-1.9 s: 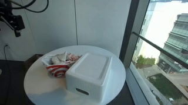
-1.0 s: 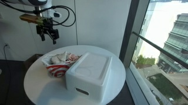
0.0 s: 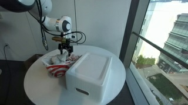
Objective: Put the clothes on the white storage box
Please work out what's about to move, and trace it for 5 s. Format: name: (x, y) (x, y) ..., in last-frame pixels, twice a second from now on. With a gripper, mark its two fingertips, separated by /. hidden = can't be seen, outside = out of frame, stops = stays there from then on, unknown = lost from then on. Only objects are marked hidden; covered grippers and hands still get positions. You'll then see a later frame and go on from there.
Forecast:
white towel: (59, 59) (59, 59) (59, 58) (61, 55) (62, 51) (72, 38) (78, 39) (83, 51) (84, 59) (83, 61) (83, 62)
gripper: (69, 56)/(62, 55) (68, 56)/(64, 55) (64, 54)/(64, 54) (65, 52)/(64, 52) (69, 34)/(69, 34) (73, 12)/(73, 12) outside (88, 21)/(88, 21) (93, 38)/(93, 38) (87, 45)/(86, 45) (80, 52)/(80, 52)

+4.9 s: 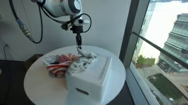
light pink garment: (71, 58) (71, 58) (71, 58) (71, 58) (71, 58) (71, 58) (71, 58) (71, 54) (76, 41) (86, 31) (86, 44)
gripper: (81, 50)/(81, 50) (80, 64)/(80, 64) (81, 57)/(80, 55) (75, 46)/(73, 43) (74, 55)/(70, 52) (74, 61)/(71, 57) (72, 60)/(71, 58) (72, 50)/(72, 50) (77, 31)/(77, 30) (85, 12)/(85, 11) (87, 30)/(87, 29)

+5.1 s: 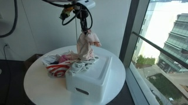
light pink garment: (86, 47) (87, 54) (87, 54) stops
navy blue garment: (57, 65) (57, 65) (57, 65) (57, 65) (57, 65) (58, 66) (58, 66) (58, 64) (59, 60) (61, 48) (66, 41)
magenta cloth: (63, 60) (63, 60) (63, 60) (63, 60) (63, 60) hidden hidden (68, 59) (69, 52) (71, 35) (72, 24)
gripper: (87, 34)/(87, 33) (86, 55)/(86, 54) (90, 40)/(89, 36) (71, 34)/(67, 30) (65, 53)/(61, 49) (64, 66)/(60, 61) (67, 68)/(64, 65) (65, 66)/(64, 65) (65, 57)/(65, 56) (65, 40)/(64, 39) (69, 19)/(68, 18)

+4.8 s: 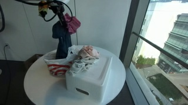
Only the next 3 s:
navy blue garment: (63, 41) (72, 41) (81, 40) (88, 43) (86, 58) (85, 67) (84, 70)
magenta cloth: (72, 24) hidden hidden hidden (94, 23) (91, 47) (92, 55)
gripper: (66, 28)/(66, 27) (73, 4)/(73, 2) outside outside (88, 29)/(89, 26) (84, 51)/(84, 50) (87, 61)/(88, 59)

